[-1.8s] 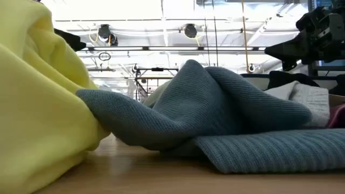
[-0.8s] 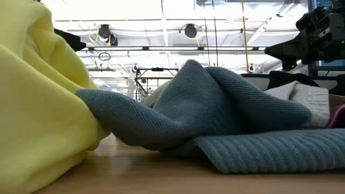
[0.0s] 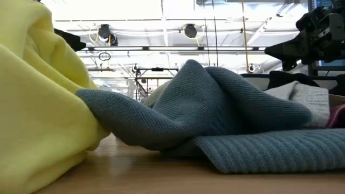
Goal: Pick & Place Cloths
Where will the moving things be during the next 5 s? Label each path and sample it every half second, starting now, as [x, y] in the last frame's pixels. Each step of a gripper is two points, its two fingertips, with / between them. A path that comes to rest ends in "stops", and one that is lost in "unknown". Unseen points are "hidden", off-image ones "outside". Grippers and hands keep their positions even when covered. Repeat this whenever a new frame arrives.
robot's left gripper: [86, 46]/[80, 40] [86, 46]/[80, 40] [86, 45]/[80, 40] [86, 46]/[80, 40] [86, 46]/[80, 40] [87, 46]/[82, 43] [87, 46]/[82, 43] [87, 46]/[83, 40] [88, 47]/[85, 42] [88, 42]/[84, 36] [84, 40]/[78, 33]
robot's right gripper: [265, 57]/[265, 57] [265, 57]/[265, 57] [265, 57]/[265, 57] [265, 57]/[265, 57] [265, 57]/[265, 57] [265, 57]/[265, 57] [265, 56]/[265, 56] [278, 39]/[278, 39] [291, 21]/[286, 24] outside [225, 12]/[212, 18]

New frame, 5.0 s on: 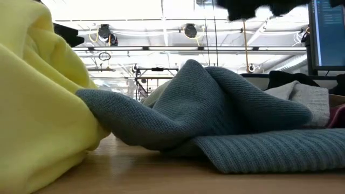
pale green sock: [170, 102] [170, 102] [170, 102] [170, 102] [169, 102] [167, 100] [155, 70] [147, 50] [140, 41] [132, 34] [161, 36]
robot's left gripper: [84, 40]/[78, 33] [82, 38]/[75, 31] [82, 38]/[75, 31] [82, 38]/[75, 31] [82, 39]/[75, 32] [82, 38]/[75, 30] [77, 21]/[66, 10] [85, 5]/outside outside [141, 1]/outside [162, 11]/outside
robot's right gripper: [225, 12]/[212, 18] [203, 67]/[190, 74] [203, 72]/[191, 85] [202, 70]/[192, 86] [178, 85]/[173, 99] [179, 103]/[179, 104] [164, 16]/[164, 16] outside outside outside outside

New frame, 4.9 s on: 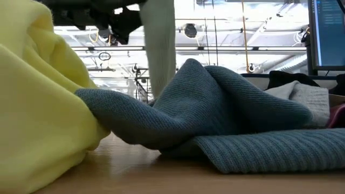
pale green sock: [161, 38] [158, 38] [135, 64] [132, 65] [119, 43] [110, 28] [102, 23] [103, 36] [105, 51] [108, 69] [101, 83]
robot's left gripper: [158, 14]/outside outside [155, 33]/[155, 32] [145, 42]/[145, 42] [125, 3]/[125, 2] outside outside [100, 0]/[100, 0] [109, 22]/[109, 22] [112, 45]/[112, 45] [104, 64]/[104, 64]
robot's right gripper: outside outside outside outside outside/[220, 2] [271, 50]/[260, 54] [315, 57]/[299, 62] outside/[343, 63] outside outside outside

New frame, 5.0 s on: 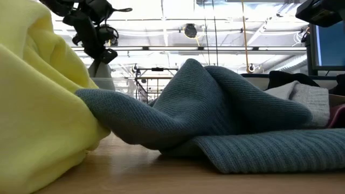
pale green sock: [101, 83] [101, 88] [98, 95] [96, 99] [96, 100] hidden hidden hidden hidden hidden hidden
robot's left gripper: [104, 64]/[104, 64] [101, 74]/[101, 74] [99, 85]/[99, 85] [102, 93]/[102, 93] [102, 92]/[106, 93] [103, 74]/[109, 73] [113, 53]/[117, 49] [122, 40]/[122, 32] [123, 33]/[121, 24] [123, 31]/[120, 21] [123, 31]/[120, 21]
robot's right gripper: outside outside outside outside outside outside outside/[330, 46] outside [283, 25]/[244, 45] [263, 69]/[222, 84] [234, 133]/[203, 132]

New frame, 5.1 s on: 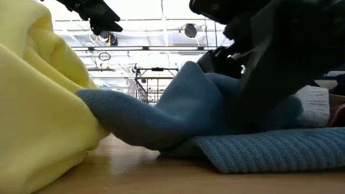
blue ribbed sock: [219, 124] [216, 111] [218, 52] [209, 10] [187, 8] [166, 5] [167, 3] [162, 3] [145, 3] [136, 3] [129, 6]
robot's left gripper: [123, 31]/[120, 21] [123, 31]/[120, 22] [122, 28]/[118, 17] [123, 18]/[117, 6] outside [144, 3]/outside [149, 7]/outside outside outside outside outside
robot's right gripper: [226, 139]/[199, 136] [209, 127]/[204, 128] outside outside outside outside outside outside outside outside outside

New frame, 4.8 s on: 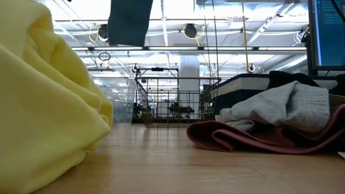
blue ribbed sock: [132, 3] [125, 10] [117, 17] [115, 21] [114, 24] [112, 39] [109, 58] [103, 72] [101, 81] [104, 92] [106, 97]
robot's left gripper: outside outside outside outside [124, 6]/[124, 6] [120, 29]/[120, 29] [116, 45]/[116, 45] [106, 58]/[106, 58] [103, 66]/[103, 66] [105, 83]/[105, 83] [104, 92]/[104, 92]
robot's right gripper: outside outside [167, 10]/[165, 10] [198, 46]/[192, 46] [227, 56]/[216, 55] [262, 54]/[244, 55] [273, 53]/[254, 55] stops

